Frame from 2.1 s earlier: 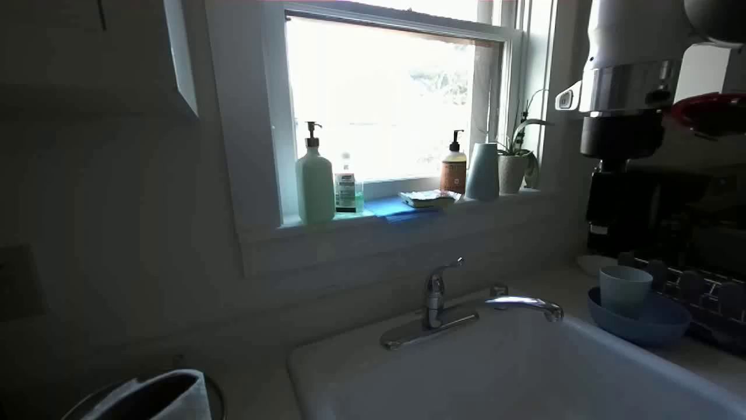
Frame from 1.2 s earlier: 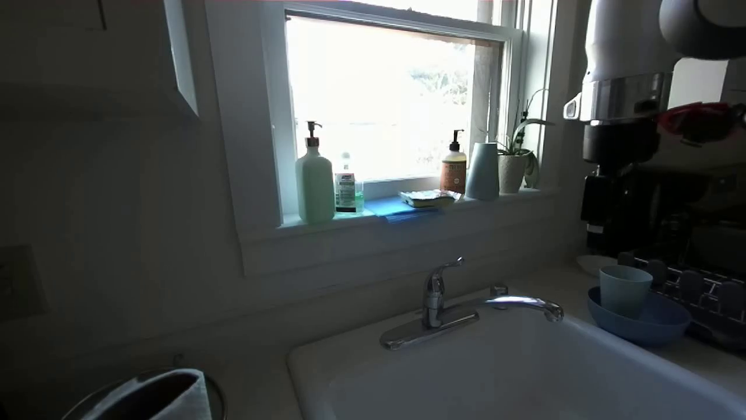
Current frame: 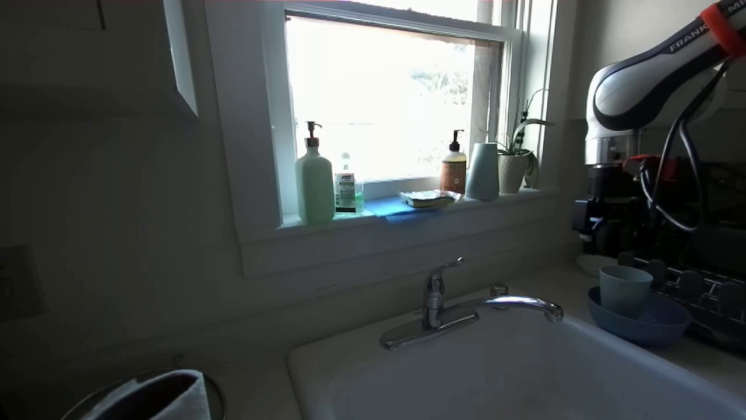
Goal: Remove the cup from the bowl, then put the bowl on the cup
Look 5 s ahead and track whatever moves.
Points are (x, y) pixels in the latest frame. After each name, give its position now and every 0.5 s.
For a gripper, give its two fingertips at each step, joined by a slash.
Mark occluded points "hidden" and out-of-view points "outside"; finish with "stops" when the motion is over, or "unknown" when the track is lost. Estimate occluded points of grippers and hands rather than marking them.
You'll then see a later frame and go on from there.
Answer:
light teal cup: (624, 294) (624, 294) (624, 294) (625, 294) (611, 272) (596, 249) (586, 237) (571, 238) (560, 250) (569, 255) (584, 257)
blue bowl: (638, 316) (638, 316) (638, 316) (638, 316) (627, 312) (616, 307) (614, 306) (614, 306) (614, 306) (623, 309) (635, 313)
gripper: (626, 249)/(592, 254) (633, 255)/(601, 261) (636, 273)/(609, 278) (623, 283)/(612, 285) (611, 277)/(609, 277) (592, 236)/(590, 236) (579, 216)/(578, 217) (566, 221)/(565, 222) (550, 234)/(549, 234) (557, 245)/(556, 246) (572, 243)/(571, 244)

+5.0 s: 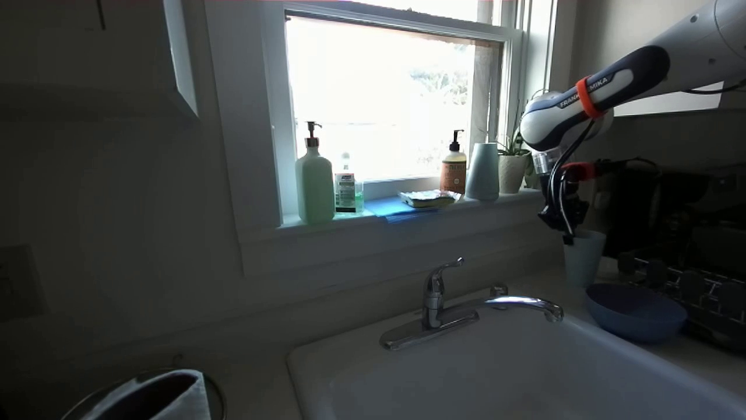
light teal cup: (584, 257) (585, 272) (576, 275) stops
gripper: (572, 243)/(571, 244) (575, 256)/(573, 256) (565, 260)/(564, 260) (567, 259)/(554, 261) (571, 246)/(540, 250) (595, 231)/(559, 235) (615, 232)/(578, 237) (628, 239)/(593, 247) (662, 258)/(627, 269) (654, 289)/(621, 297) (630, 307)/(602, 312)

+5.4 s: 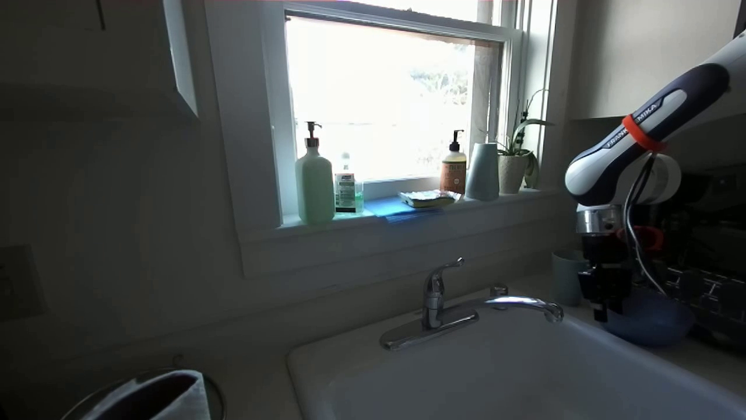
blue bowl: (641, 315) (640, 315) (641, 313) (646, 287) (650, 262) (648, 258) (619, 249) (597, 243) (579, 240) stops
gripper: (618, 318)/(603, 321) (615, 320)/(612, 321) (619, 311)/(618, 312) (636, 305)/(635, 305) (639, 258)/(638, 259) (634, 258)/(633, 258) (603, 250)/(603, 250) (579, 243)/(579, 243) (565, 243)/(564, 243) stops

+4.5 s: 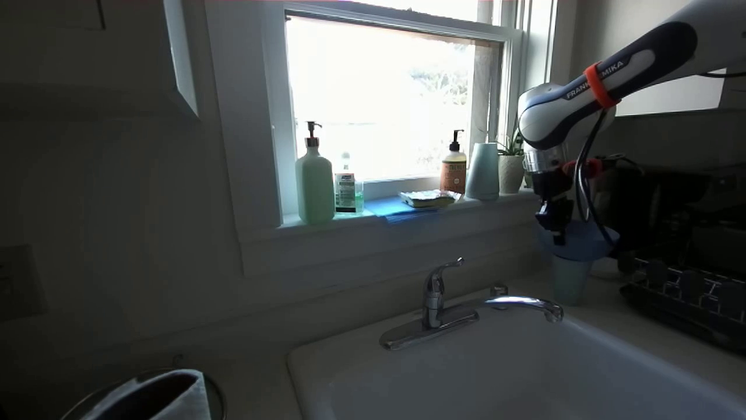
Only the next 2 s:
gripper: (563, 243)/(562, 244) (566, 238)/(562, 241) (570, 233)/(557, 241) (571, 222)/(552, 233) (573, 184)/(553, 190)

